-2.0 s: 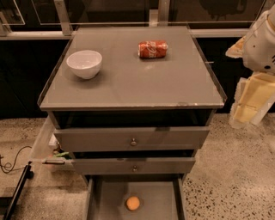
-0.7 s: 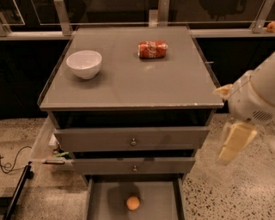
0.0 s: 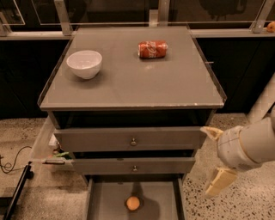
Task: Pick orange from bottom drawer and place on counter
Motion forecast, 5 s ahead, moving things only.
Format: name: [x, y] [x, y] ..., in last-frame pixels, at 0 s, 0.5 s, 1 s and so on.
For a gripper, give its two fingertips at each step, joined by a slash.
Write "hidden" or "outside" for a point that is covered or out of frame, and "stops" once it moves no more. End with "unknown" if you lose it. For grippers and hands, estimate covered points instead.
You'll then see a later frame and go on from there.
robot gripper: [201, 128]/[207, 196] [201, 127]/[207, 193] [193, 136]/[197, 199] [182, 150]/[182, 208] [174, 160]/[173, 214] [170, 166]/[169, 217] [163, 173]/[161, 218] [153, 181]/[153, 218] [147, 186]/[148, 218] [145, 187]/[146, 218] [144, 187]/[145, 218]

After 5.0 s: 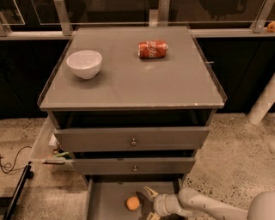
orange: [133, 203] [133, 203] [133, 203] [133, 203] [133, 203] [133, 203] [133, 203] [132, 205] [133, 208] [136, 207] [144, 200]
robot gripper: [144, 187]/[145, 218] [144, 186]/[142, 218] [143, 185]/[140, 218] [140, 185]/[137, 218] [137, 186]/[134, 218] [133, 188]/[131, 218] [130, 195]/[128, 212] [130, 196]/[128, 213] [130, 199]/[129, 216] [133, 198]/[131, 216] [141, 190]/[139, 209]

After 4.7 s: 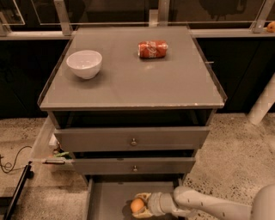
orange: [137, 206] [147, 197] [155, 189] [162, 179] [168, 170] [175, 150] [182, 131] [184, 112] [178, 96] [173, 83] [167, 78]
robot gripper: [135, 196]/[132, 215] [144, 187]/[142, 206] [152, 177]/[150, 198] [158, 168]/[156, 189] [165, 158]/[162, 180] [170, 137]/[168, 162] [176, 116]/[174, 144] [178, 97]/[177, 126] [172, 80]/[171, 110] [167, 68]/[165, 97] [163, 65]/[159, 90]

